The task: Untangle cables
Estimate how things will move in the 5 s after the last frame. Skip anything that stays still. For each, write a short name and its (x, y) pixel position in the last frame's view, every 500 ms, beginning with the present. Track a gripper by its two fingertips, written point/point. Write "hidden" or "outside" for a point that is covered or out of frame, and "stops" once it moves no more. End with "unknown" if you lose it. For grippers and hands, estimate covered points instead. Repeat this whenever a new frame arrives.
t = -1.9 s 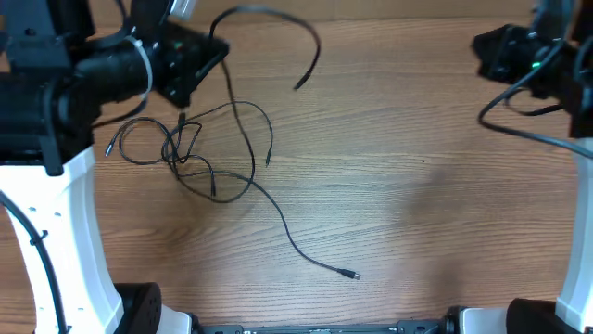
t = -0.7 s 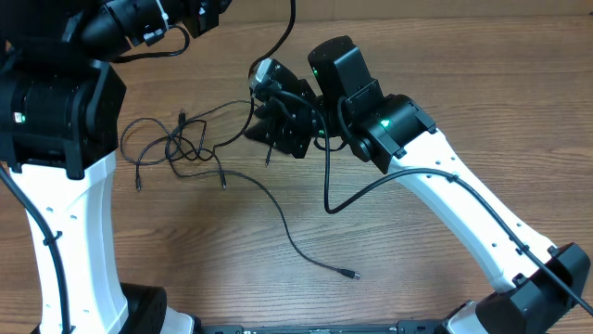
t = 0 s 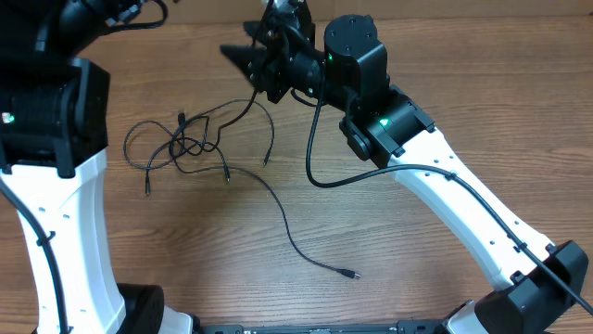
thick black cable: (215, 116) (325, 103) (440, 51) (497, 81) (517, 48) (548, 42) (570, 66) (574, 72) (579, 78) (583, 85) (588, 93)
long thin black USB cable: (246, 188) (266, 178) (275, 170) stops
short thin black USB cable: (219, 135) (241, 127) (266, 146) (271, 151) stops
robot's left gripper: outside outside (212, 23)/(274, 51) (253, 38)/(307, 71) (229, 54)/(287, 86) (221, 11)/(284, 44) (216, 12)/(280, 44) (215, 16)/(278, 49) (215, 24)/(277, 57) (212, 36)/(273, 68) (212, 37)/(273, 69)
robot's right gripper: (231, 44)/(242, 34) (386, 25)/(386, 25) outside outside outside outside outside outside outside outside (410, 60)/(446, 53)

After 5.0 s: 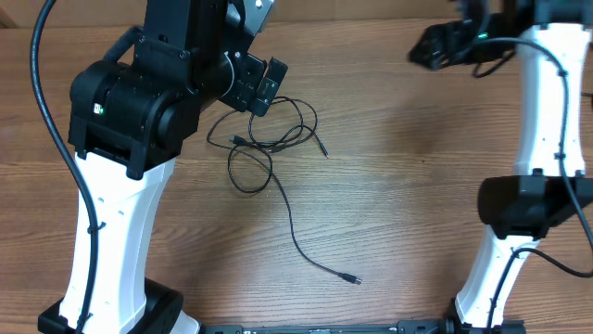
thick black cable: (588, 93) (584, 84) (579, 76) (576, 71) (576, 71) (576, 71) (576, 71) hidden hidden hidden hidden
long thin black USB cable: (276, 169) (276, 169) (276, 169) (276, 169) (277, 169) (279, 169) (302, 145) (360, 121) (379, 118) (385, 121) (386, 121)
short thin black USB cable: (271, 151) (271, 151) (271, 151) (271, 151) (271, 151) (270, 151) (282, 140) (348, 122) (368, 123) (372, 128) (370, 131)
robot's left gripper: (212, 37)/(273, 69) (168, 32)/(237, 47) (139, 41)/(209, 47) (138, 42)/(209, 48) (138, 47)/(209, 54) (138, 48)/(209, 55) (143, 34)/(214, 40) (214, 31)/(267, 46) (301, 38)/(328, 77) (316, 39)/(343, 49) (359, 73)/(381, 59)
robot's right gripper: (410, 60)/(446, 53) (336, 103)/(361, 85) (303, 138)/(324, 116) (304, 120)/(327, 103) (310, 122)/(335, 106) (317, 114)/(317, 114) (333, 53)/(333, 53) outside outside outside outside

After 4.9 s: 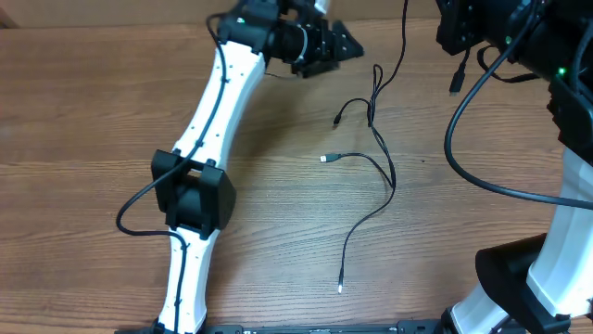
long thin black USB cable: (385, 121) (389, 122) (390, 122) (395, 122) (398, 122) (382, 96) (382, 72) (435, 105) (487, 117) (521, 85) (565, 102)
short thin black USB cable: (369, 130) (375, 135) (374, 134) (374, 132) (377, 134) (316, 113) (230, 96) (158, 102) (141, 104) (188, 91) (204, 88)
robot's left gripper: (344, 65)/(366, 52) (389, 87)/(403, 79) (368, 88)/(405, 68) (370, 84)/(401, 67) (395, 76)/(395, 76) (327, 49)/(327, 49) (172, 29)/(172, 28) (95, 36)/(95, 35) (96, 46)/(96, 46) (180, 17)/(180, 17) (188, 20)/(188, 20)
robot's right gripper: outside outside outside outside (453, 2)/(453, 2) (487, 15)/(487, 15) outside outside outside outside outside

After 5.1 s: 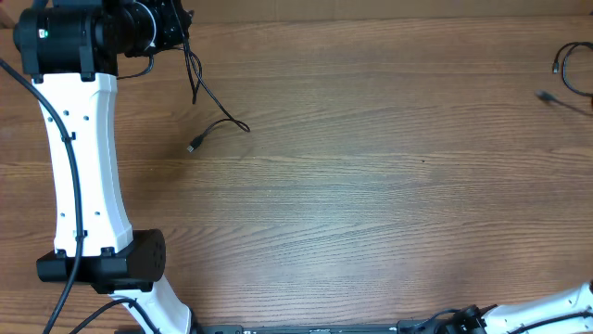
long thin black USB cable: (567, 104) (584, 147) (575, 149) (575, 150) (581, 150) (582, 159) (583, 173) stops
short thin black USB cable: (204, 89) (204, 89) (202, 96) (197, 102) (192, 105) (191, 107) (224, 93) (306, 58) (311, 85) (303, 68) (290, 64)
robot's left gripper: (188, 20)/(188, 20) (186, 22)/(186, 22) (186, 28)/(186, 28) (182, 35)/(182, 35) (180, 40)/(180, 40) (180, 41)/(181, 41) (189, 7)/(189, 7) outside outside outside outside
robot's right gripper: outside outside outside (574, 138)/(574, 138) outside outside (505, 56)/(524, 64) (347, 72)/(371, 62) (333, 70)/(355, 56) (310, 83)/(330, 67) (337, 73)/(337, 73)

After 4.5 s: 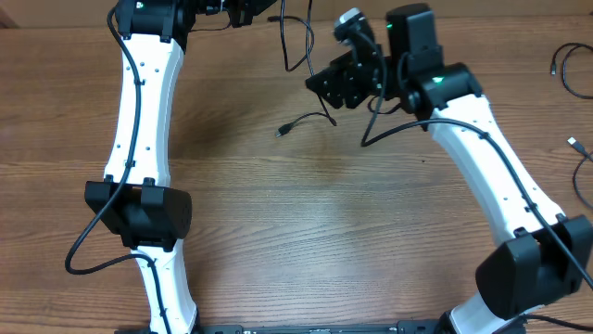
short thin black USB cable: (303, 67) (289, 64) (275, 60) (263, 58) (286, 63) (304, 67) (312, 65) (359, 60) (386, 56) (393, 56) (380, 83)
robot's left gripper: outside outside outside outside outside outside outside (275, 9)/outside (309, 37)/(352, 20) (319, 41)/(361, 24) (315, 31)/(359, 9)
robot's right gripper: (308, 83)/(327, 69) (347, 71)/(347, 71) (432, 60)/(432, 60) (339, 73)/(368, 60) (323, 75)/(346, 60) (294, 87)/(315, 66) (318, 75)/(318, 75) (367, 60)/(367, 60) (397, 36)/(397, 36) (406, 35)/(406, 35) (401, 64)/(401, 64)

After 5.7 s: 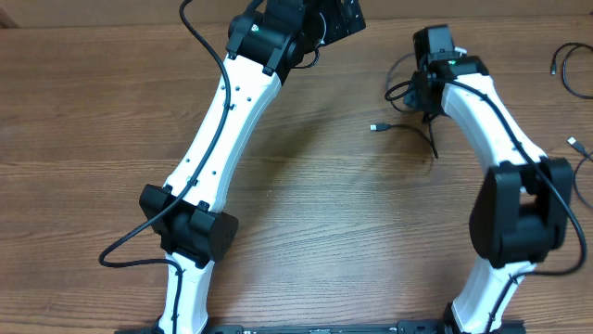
short thin black USB cable: (410, 106) (410, 96) (422, 76) (422, 85) (390, 80) (274, 76) (287, 60) (311, 67) (309, 71) (312, 71) (320, 67)
robot's left gripper: (313, 31)/(357, 9) (341, 44)/(379, 26) (345, 52)/(383, 34) (366, 62)/(407, 48) (356, 70)/(356, 70) (205, 32)/(205, 32) outside outside outside outside outside
robot's right gripper: (431, 100)/(431, 100) (428, 87)/(428, 87) (438, 67)/(438, 67) (437, 75)/(437, 75) (460, 68)/(460, 68) (512, 67)/(512, 67) (385, 89)/(421, 66) (331, 95)/(350, 47) (298, 87)/(311, 43) (304, 67)/(304, 67) (407, 14)/(407, 14)

